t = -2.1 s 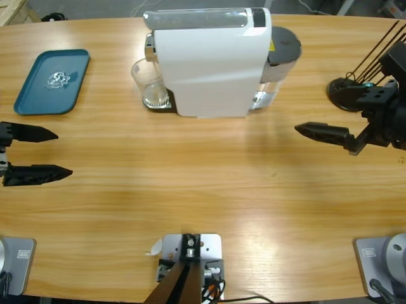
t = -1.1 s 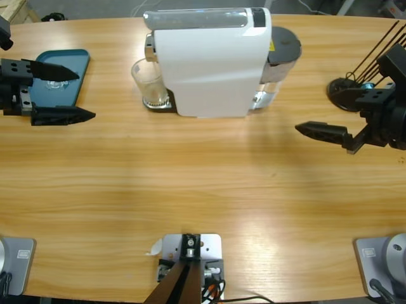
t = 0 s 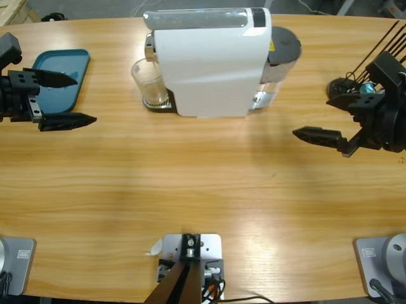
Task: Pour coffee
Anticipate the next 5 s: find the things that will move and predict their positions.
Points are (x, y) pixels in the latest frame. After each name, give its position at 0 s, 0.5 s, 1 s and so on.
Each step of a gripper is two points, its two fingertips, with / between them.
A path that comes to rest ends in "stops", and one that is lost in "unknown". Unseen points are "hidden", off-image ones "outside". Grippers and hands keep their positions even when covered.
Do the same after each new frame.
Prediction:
robot's left gripper: (60, 78)/(76, 117) (59, 78)/(76, 116) (59, 77)/(76, 116) (59, 77)/(76, 116) (58, 77)/(75, 116) (58, 77)/(75, 115) (59, 76)/(77, 114) (64, 77)/(81, 114) (74, 76)/(91, 111) (86, 57)/(103, 93) (116, 43)/(130, 76)
robot's right gripper: (308, 132)/(340, 103) (306, 133)/(338, 104) (306, 133)/(338, 104) (306, 133)/(338, 104) (306, 134)/(337, 104) (306, 134)/(337, 104) (305, 134)/(337, 105) (305, 135)/(336, 105) (303, 136)/(334, 107) (303, 136)/(334, 107) (301, 138)/(332, 109)

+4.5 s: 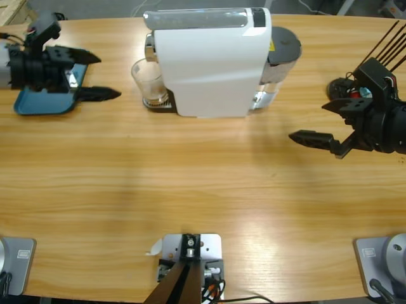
clear glass cup: (150, 82) (150, 82) (150, 83) (151, 84) (152, 84) (151, 84) (150, 84) (151, 84) (152, 84) (100, 71) (44, 57)
robot's left gripper: (86, 57)/(103, 93) (116, 43)/(130, 76) (128, 47)/(140, 77) (137, 45)/(149, 75) (127, 40)/(139, 70) (125, 47)/(137, 78) (137, 58)/(147, 87) (147, 56)/(155, 79) (150, 67)/(152, 72) (120, 58)/(123, 63) (28, 34)/(34, 35)
robot's right gripper: (303, 136)/(334, 107) (301, 138)/(332, 109) (300, 139)/(331, 110) (298, 140)/(329, 111) stops

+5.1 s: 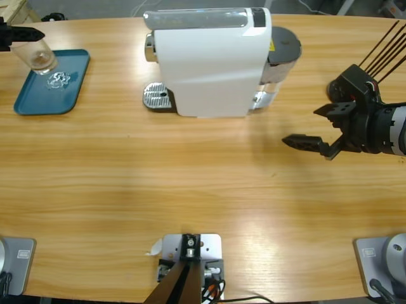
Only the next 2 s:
clear glass cup: (33, 54) (44, 62) stops
robot's left gripper: (17, 32)/(23, 32) (26, 48)/(40, 48) (12, 45)/(41, 46) outside/(16, 76) outside
robot's right gripper: (295, 140)/(326, 112) (295, 140)/(326, 112) (295, 141)/(325, 112) (303, 131)/(336, 103) (323, 120)/(361, 94)

